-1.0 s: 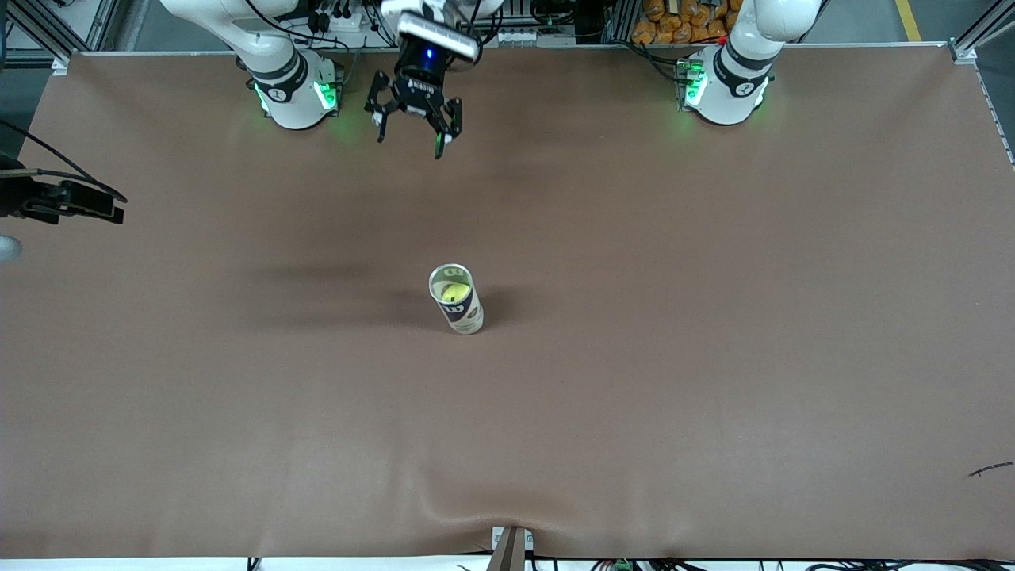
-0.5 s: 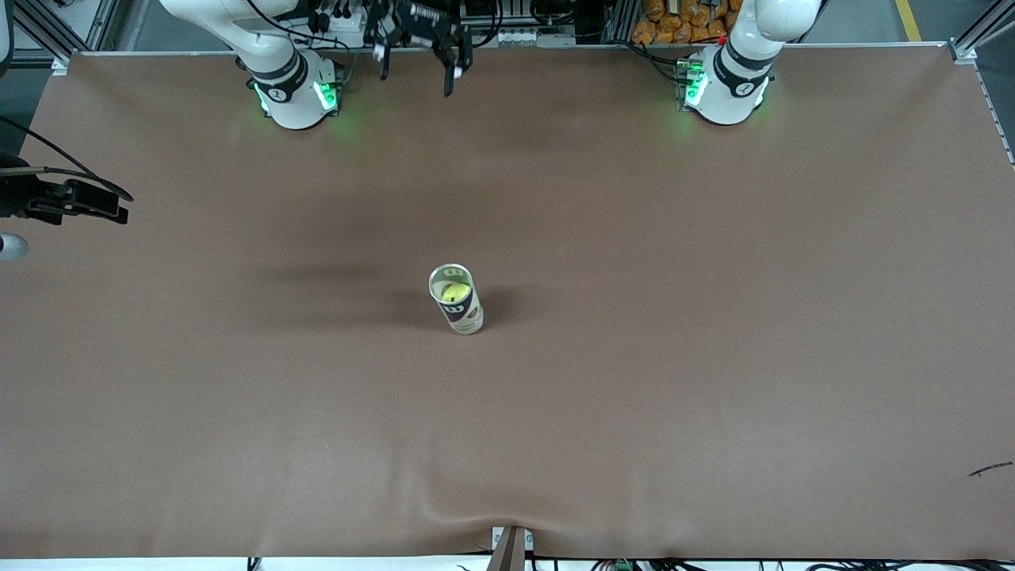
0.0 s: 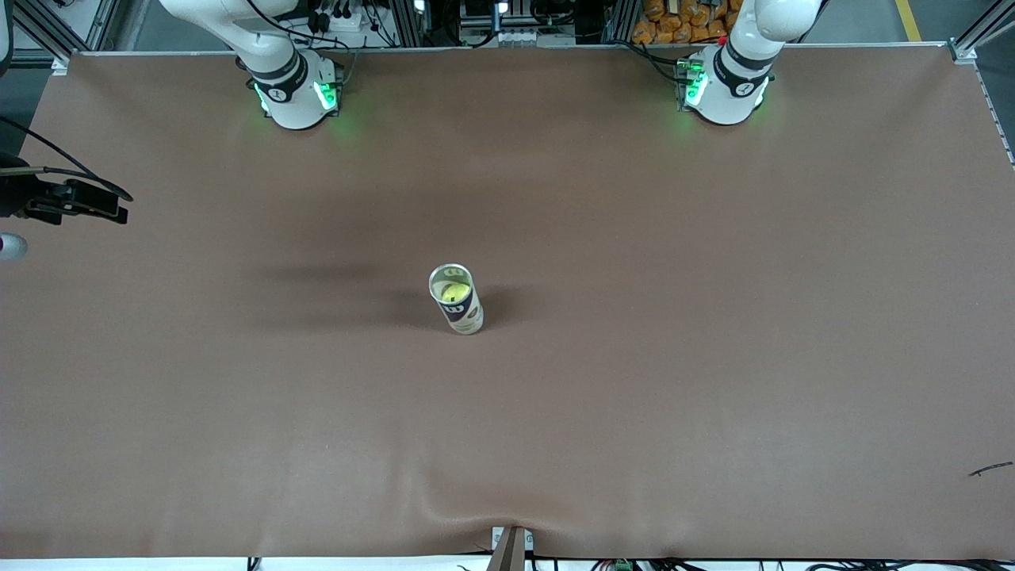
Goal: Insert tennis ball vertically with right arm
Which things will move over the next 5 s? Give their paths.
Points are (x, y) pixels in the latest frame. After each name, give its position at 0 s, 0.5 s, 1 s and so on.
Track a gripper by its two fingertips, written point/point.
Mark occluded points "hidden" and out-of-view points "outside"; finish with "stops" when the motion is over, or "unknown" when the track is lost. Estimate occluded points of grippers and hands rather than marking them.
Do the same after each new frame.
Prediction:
robot's left gripper: (432, 36)/(494, 37) (471, 36)/(530, 24) (511, 21)/(561, 8) outside outside/(780, 11) (776, 100)/(855, 113) (846, 182)/(922, 187) (852, 211)/(925, 214) (850, 226)/(921, 230) (860, 230)/(929, 235) (864, 216)/(937, 220)
robot's right gripper: (63, 218)/(124, 217) (63, 218)/(124, 217) (58, 218)/(119, 217) (8, 202)/(72, 205) (19, 203)/(83, 204) (38, 196)/(103, 194) stops

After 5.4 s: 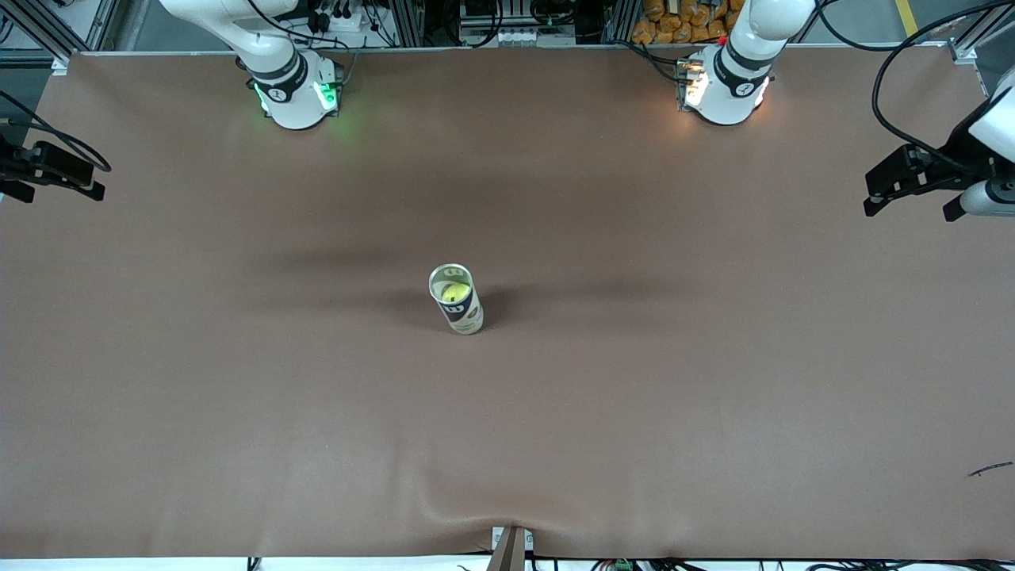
robot's left gripper: (868, 214)/(941, 218) (852, 209)/(924, 214) (842, 212)/(913, 218) (810, 231)/(878, 236) (810, 252)/(876, 258) (821, 253)/(885, 260) (836, 228)/(901, 233) (870, 199)/(943, 200) (856, 186)/(926, 184) (853, 187)/(922, 181) (848, 186)/(914, 180)
robot's right gripper: (36, 196)/(101, 194) (34, 197)/(99, 195) (58, 192)/(123, 187) (59, 192)/(124, 186) (62, 192)/(126, 186) (63, 192)/(128, 186) (63, 192)/(128, 186) (64, 191)/(128, 185) (64, 191)/(128, 185) (58, 193)/(123, 188) (51, 195)/(117, 190)

